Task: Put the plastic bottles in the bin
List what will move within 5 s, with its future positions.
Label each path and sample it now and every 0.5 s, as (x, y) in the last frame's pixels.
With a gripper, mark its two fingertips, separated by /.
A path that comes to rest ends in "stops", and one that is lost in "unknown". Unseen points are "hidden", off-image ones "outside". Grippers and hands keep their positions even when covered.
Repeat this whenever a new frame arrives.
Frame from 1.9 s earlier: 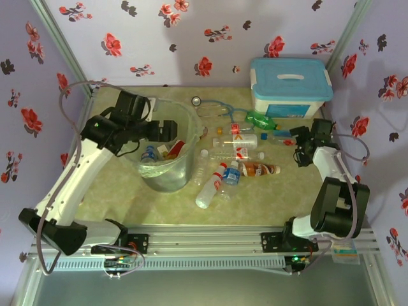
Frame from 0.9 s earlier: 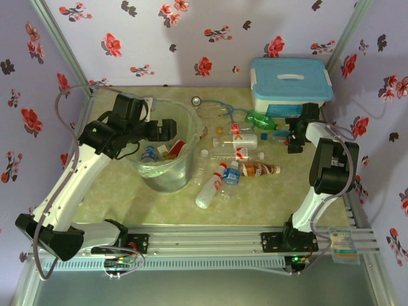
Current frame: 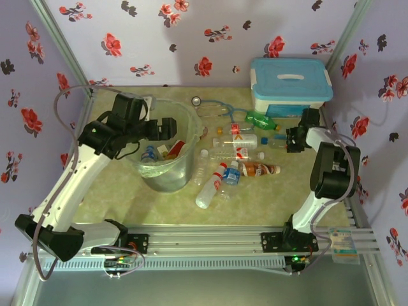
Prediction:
clear bottle with blue cap: (282, 141) (285, 135) (242, 105) (215, 95) (206, 96) (203, 96) (173, 107) (169, 124) (165, 141) (163, 149) (162, 151)
robot's left gripper: (149, 126)/(173, 126) (156, 111)/(180, 111) (185, 104)/(205, 107) (194, 102)/(213, 106) (200, 103)/(212, 106) (200, 103)/(210, 105) (171, 112)/(182, 113) (162, 147)/(175, 148) (161, 143)/(174, 144) (176, 152)/(182, 152) (178, 154)/(183, 154)
robot's right gripper: (288, 137)/(288, 147) (294, 130)/(294, 140) (256, 86)/(260, 92) (213, 90)/(217, 91) (206, 89)/(210, 91) (203, 85)/(211, 89) (230, 80)/(240, 85) (233, 84)/(245, 92) (235, 85)/(247, 93) (262, 94)/(275, 108) (269, 110)/(285, 122)

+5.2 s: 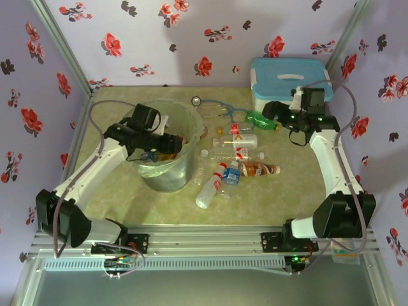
brown coffee bottle: (194, 136) (194, 136) (194, 136) (194, 136) (194, 134) (196, 113) (222, 92) (216, 90) (210, 95) (207, 92) (170, 102)
robot's left gripper: (171, 148)/(181, 147) (155, 134)/(170, 131) (150, 130)/(164, 125) (150, 130)/(164, 125) (149, 129)/(164, 123) (148, 121)/(162, 115) (160, 95)/(171, 85) (193, 82)/(204, 72) (202, 77)/(207, 71) (202, 73)/(205, 68) (163, 75)/(168, 72)
robot's right gripper: (265, 111)/(282, 119) (217, 124)/(233, 118) (197, 129)/(210, 123) (191, 137)/(205, 131) (193, 137)/(203, 132) (196, 125)/(205, 122) (227, 105)/(238, 103) (216, 106)/(227, 102) (210, 110)/(220, 106) (205, 109)/(226, 100) (244, 96)/(269, 92)

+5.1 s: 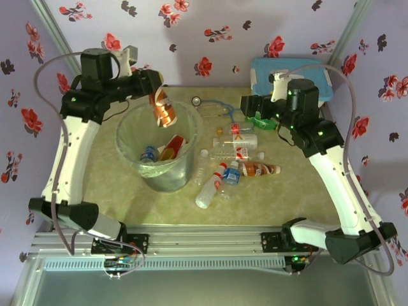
brown coffee bottle: (161, 104) (163, 130) (169, 149) (173, 157) stops
robot's left gripper: (156, 81)/(162, 78) (167, 116)/(174, 115) (170, 137)/(177, 137) (167, 142)/(182, 142) (167, 141)/(174, 141) (172, 152)/(175, 152) (168, 141)/(178, 140) (161, 132)/(177, 130) (153, 127)/(170, 125) (145, 126)/(162, 122) (141, 126)/(158, 121)
robot's right gripper: (245, 97)/(270, 94) (250, 104)/(275, 102) (250, 104)/(275, 102) (251, 105)/(275, 104) (259, 104)/(284, 107) (273, 122)/(294, 130) (268, 130)/(289, 135) (276, 130)/(284, 145) (275, 117)/(273, 133) (271, 112)/(268, 129) (267, 113)/(264, 128)

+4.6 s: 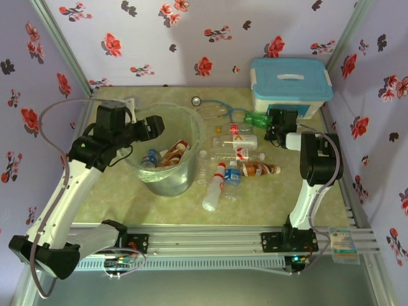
green bottle with yellow cap: (261, 120) (260, 120) (262, 118) (267, 117) (270, 115) (247, 99) (227, 100) (211, 100) (201, 102) (184, 110) (169, 134)
robot's left gripper: (144, 125)/(161, 122) (140, 126)/(158, 122) (140, 126)/(157, 122) (139, 123)/(157, 118) (149, 111)/(167, 108) (174, 99)/(195, 103) (198, 103)/(219, 111) (205, 105)/(219, 111) (207, 105)/(217, 109) (172, 113)/(183, 116) (158, 142)/(169, 144)
robot's right gripper: (269, 114)/(266, 130) (267, 114)/(264, 127) (267, 116)/(265, 127) (278, 114)/(275, 124) (284, 110)/(284, 121) (253, 86)/(258, 94) (220, 91)/(225, 94) (212, 91)/(216, 94) (212, 89)/(217, 92) (224, 80)/(232, 85) (231, 85)/(240, 91)

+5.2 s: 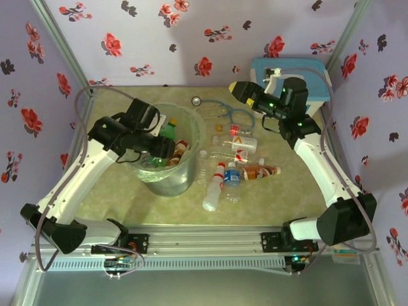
green bottle with yellow cap: (163, 144) (171, 155) (175, 152) (177, 151) stops
brown coffee bottle: (259, 172) (259, 172) (259, 172) (259, 172) (259, 172) (259, 172) (259, 172) (259, 172) (260, 175) (264, 172) (263, 137)
robot's left gripper: (157, 147)/(171, 150) (158, 143)/(173, 146) (172, 141)/(180, 143) (174, 139)/(184, 140) (161, 131)/(177, 134) (155, 128)/(174, 131) (153, 126)/(173, 130) (153, 127)/(173, 130) (153, 127)/(173, 129) (153, 126)/(173, 129) (155, 114)/(179, 117)
robot's right gripper: (232, 87)/(242, 93) (233, 88)/(243, 95) (235, 90)/(246, 97) (260, 104)/(276, 115) (278, 154)/(288, 168) (277, 166)/(283, 179) (273, 164)/(279, 179) (271, 167)/(277, 179) (273, 170)/(277, 179) (278, 161)/(281, 168) (283, 124)/(287, 130)

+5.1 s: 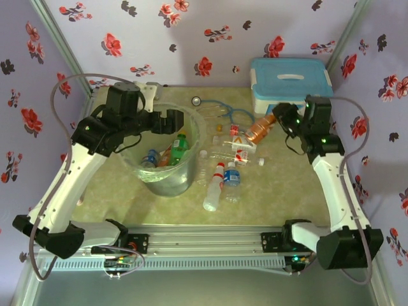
brown coffee bottle: (263, 127) (213, 110) (197, 109) (186, 111) (166, 116) (154, 130) (153, 139) (157, 143) stops
robot's left gripper: (158, 113)/(182, 116) (180, 104)/(199, 107) (192, 105)/(208, 107) (196, 105)/(206, 106) (168, 108)/(178, 107) (149, 137)/(162, 138) (150, 129)/(160, 137) (152, 120)/(162, 136) (157, 124)/(162, 130) (158, 119)/(167, 125) (154, 117)/(170, 118)
robot's right gripper: (275, 109)/(279, 115) (218, 83)/(222, 85) (199, 84)/(202, 85) (195, 82)/(202, 84) (229, 74)/(241, 81) (243, 89)/(258, 96) (244, 91)/(259, 99) (246, 91)/(261, 99) (247, 92)/(262, 100) (254, 104)/(271, 115) (253, 130)/(272, 135)

